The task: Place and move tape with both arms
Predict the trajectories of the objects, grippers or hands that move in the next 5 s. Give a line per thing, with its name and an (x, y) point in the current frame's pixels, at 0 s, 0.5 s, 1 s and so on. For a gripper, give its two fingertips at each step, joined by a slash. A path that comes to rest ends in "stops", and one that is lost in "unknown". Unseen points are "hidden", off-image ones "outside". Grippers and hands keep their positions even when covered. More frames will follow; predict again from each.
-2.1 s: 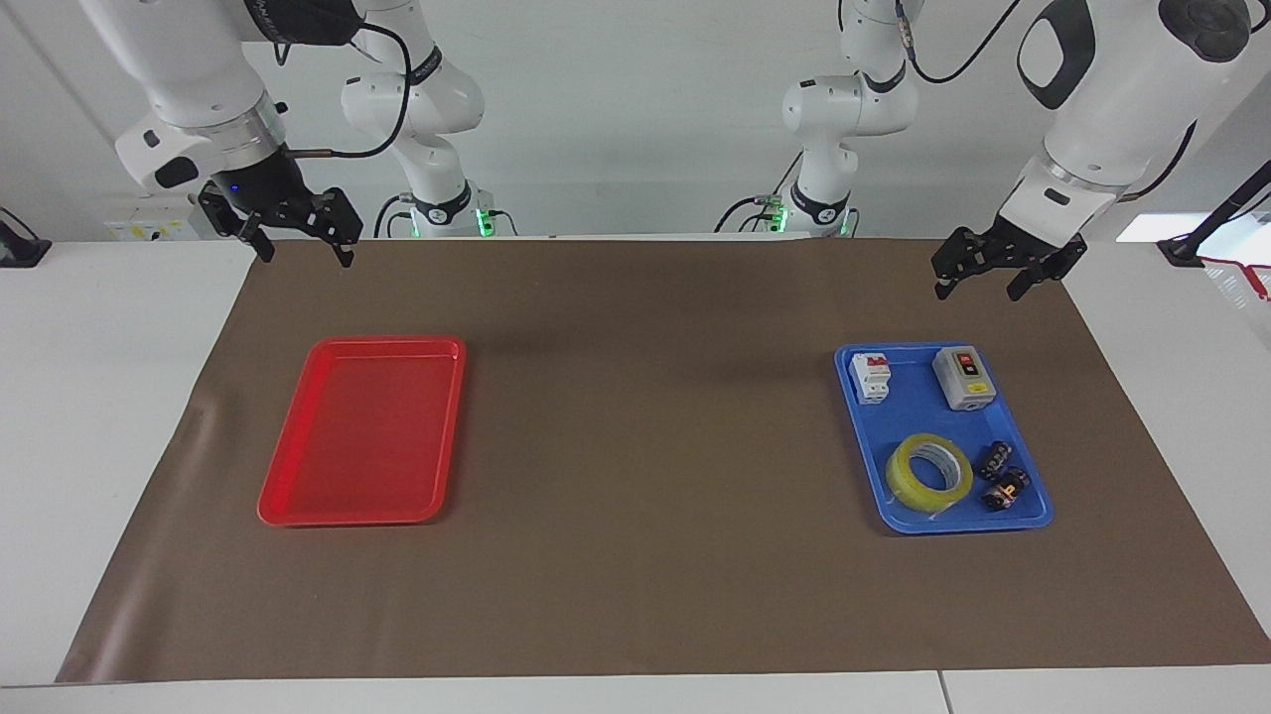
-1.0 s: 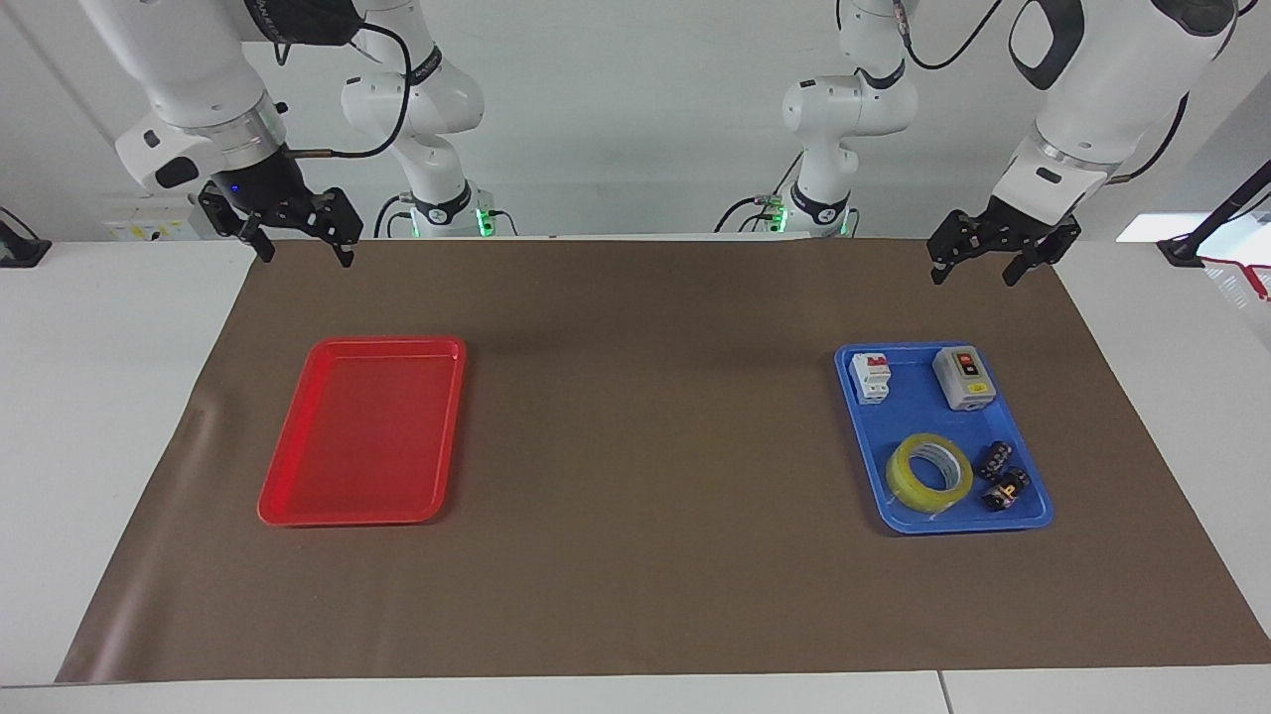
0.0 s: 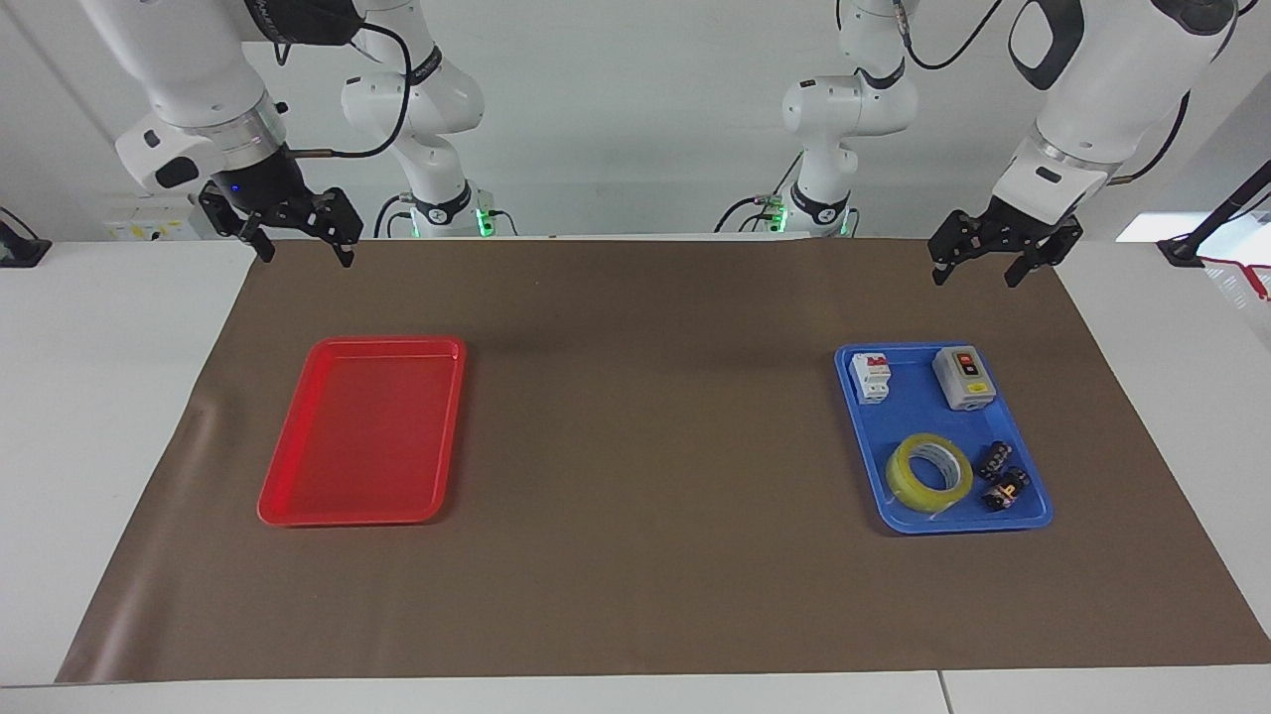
robot's left gripper: (942, 279)/(1010, 280) (945, 282)/(1013, 283) (945, 282)/(1013, 283) (945, 282)/(1013, 283) (946, 282)/(1014, 283) (947, 283)/(1015, 284) (942, 345)/(1008, 346) (950, 428)/(1009, 425) (945, 469)/(999, 465) (949, 475)/(990, 471) (956, 474)/(968, 472)

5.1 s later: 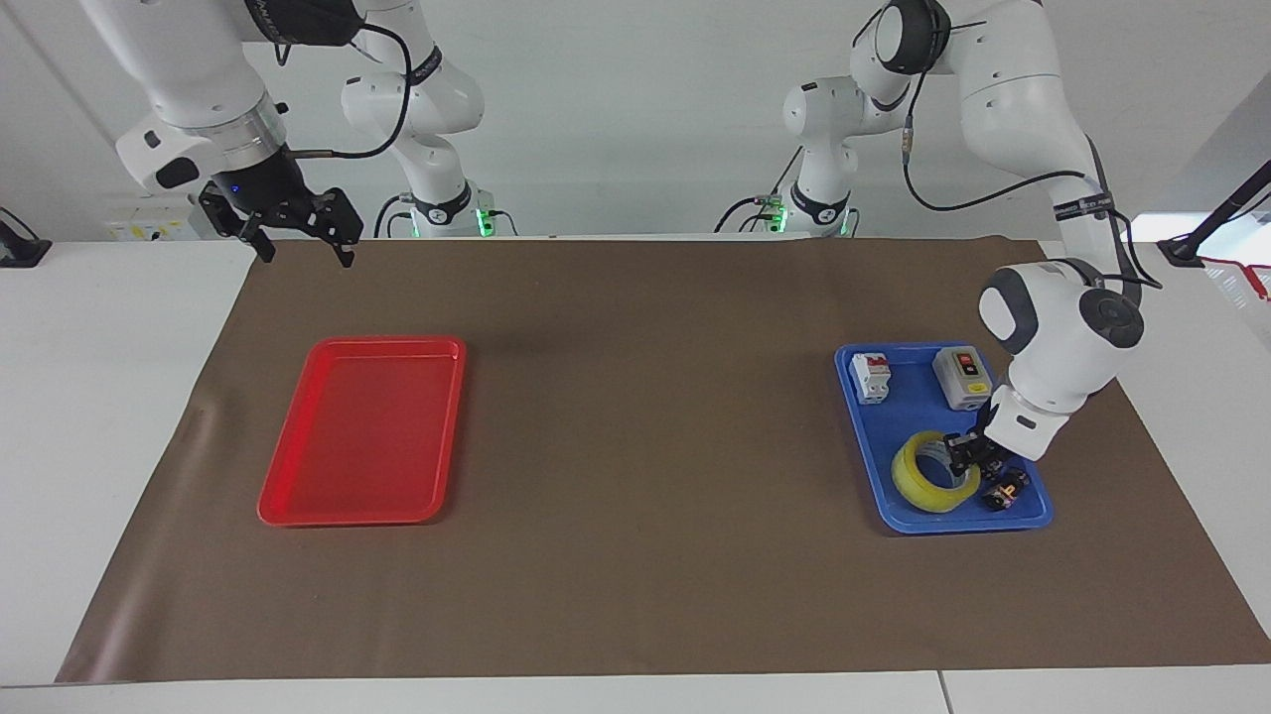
yellow tape roll: (935, 472) (903, 436) (771, 428) (686, 425) (669, 432) stops
robot's left gripper: (959, 471)/(971, 469) (926, 435)/(939, 433) (787, 424)/(799, 421) (703, 422)/(715, 419) (691, 430)/(702, 427) (679, 422)/(726, 409) (786, 385)/(843, 372) (908, 339)/(970, 332) (962, 287)/(1029, 282) (959, 275)/(1027, 272) (957, 271)/(1025, 270)
robot's right gripper: (272, 256)/(345, 261) (272, 256)/(345, 261) (272, 256)/(345, 261) (272, 256)/(345, 261) (272, 256)/(345, 261) (272, 256)/(345, 261) (274, 258)/(348, 263) (424, 321)/(492, 314) (570, 385)/(630, 372) (609, 433)/(662, 419) (618, 444)/(669, 429)

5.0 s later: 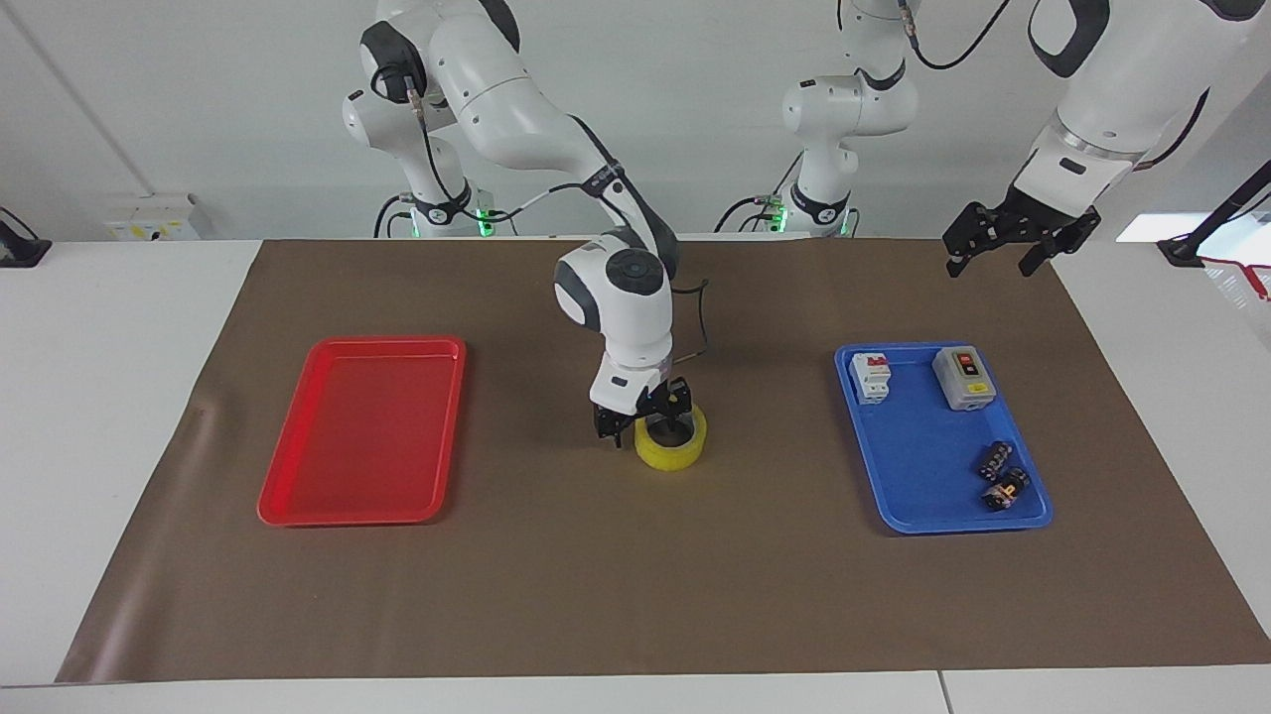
yellow tape roll: (669, 432) (669, 429) (608, 407) (540, 384) (397, 399) (371, 416) stops
robot's right gripper: (619, 445)/(669, 430) (632, 445)/(649, 440) (608, 429)/(620, 426) (496, 395)/(511, 392) (357, 419)/(372, 414) (327, 444)/(341, 439) (345, 437)/(358, 432) (342, 435)/(355, 430) (319, 438)/(368, 427) (292, 379)/(361, 381) (245, 277)/(315, 287)

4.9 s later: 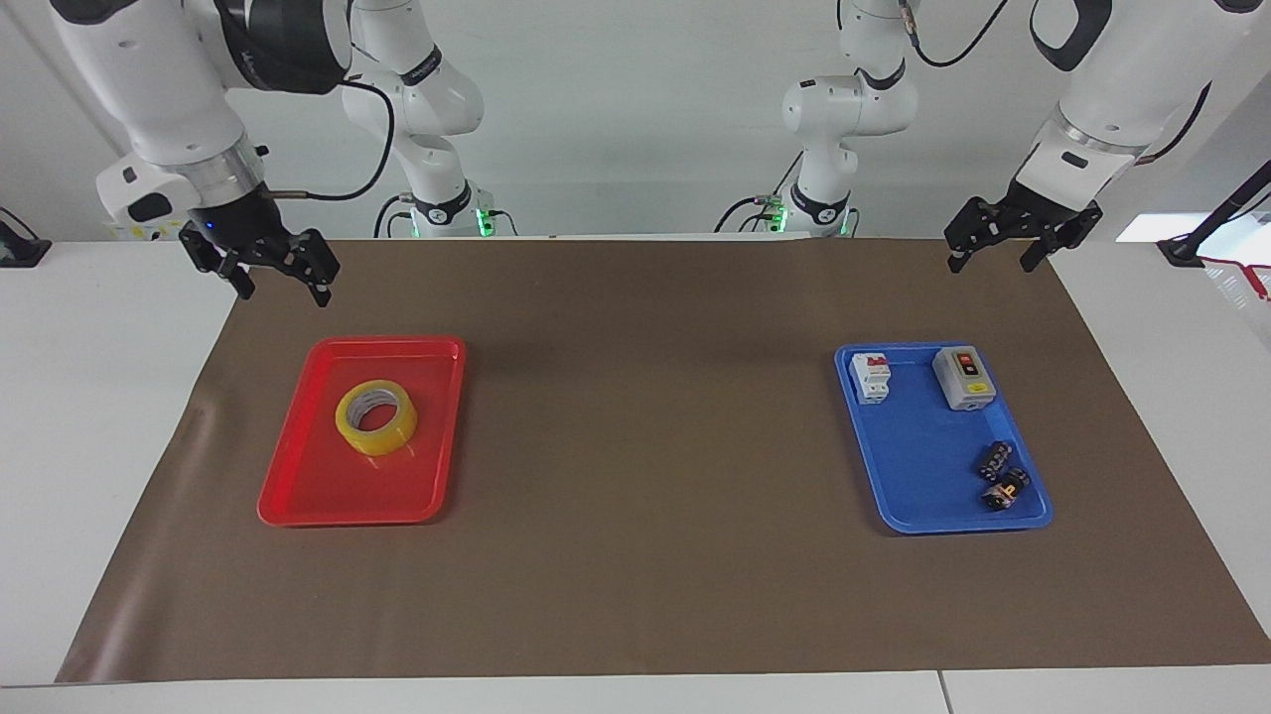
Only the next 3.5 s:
robot's right gripper: (251, 294)/(322, 302) (240, 272)/(308, 283) (245, 268)/(314, 278) (255, 254)/(327, 260) stops

